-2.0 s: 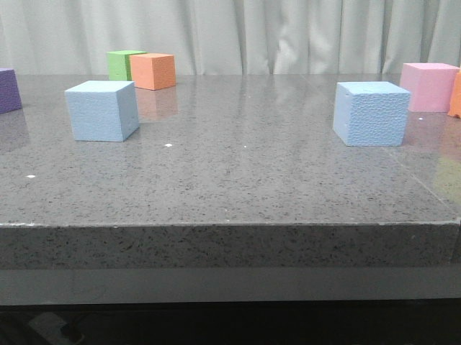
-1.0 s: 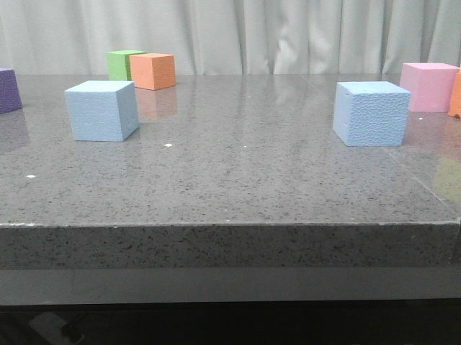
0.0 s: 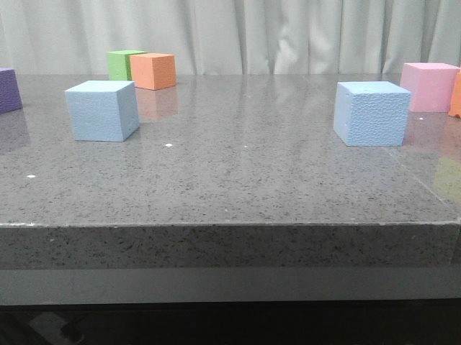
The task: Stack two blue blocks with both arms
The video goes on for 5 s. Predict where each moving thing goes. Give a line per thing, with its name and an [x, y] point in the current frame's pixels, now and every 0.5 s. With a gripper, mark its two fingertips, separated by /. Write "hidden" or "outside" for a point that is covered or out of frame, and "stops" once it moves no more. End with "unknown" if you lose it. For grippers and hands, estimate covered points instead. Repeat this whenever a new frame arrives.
textured blue block: [371, 114] [371, 114] [371, 114] [371, 114] [371, 114] [371, 114] [371, 114] [371, 114] [373, 114] [329, 111] [276, 108]
robot's right gripper: outside outside outside outside outside outside [360, 16]/[416, 19] [337, 74]/[387, 77] [340, 99]/[383, 101] [306, 49]/[350, 54] [231, 68]/[272, 74]

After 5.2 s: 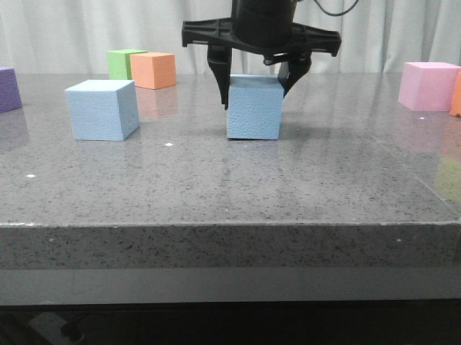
robot's left gripper: outside outside outside outside outside outside outside outside [63, 65]/[111, 63] [79, 110]/[125, 109] [87, 110]/[121, 110]
robot's right gripper: [230, 90]/[271, 94] [225, 88]/[274, 94] [250, 8]/[305, 9] outside outside outside stops

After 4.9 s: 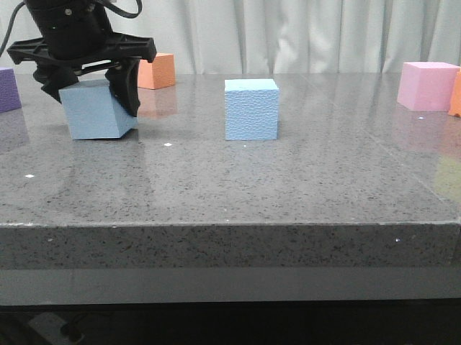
smooth blue block: [99, 109] [104, 92] [177, 4] [219, 28] [254, 51] [256, 55] [257, 59] stops
robot's left gripper: [85, 111]/[121, 110] [96, 95]/[127, 95] outside [272, 9]/[276, 28] [264, 47]/[266, 67] [263, 46]/[265, 74] outside/[268, 15] outside outside outside outside

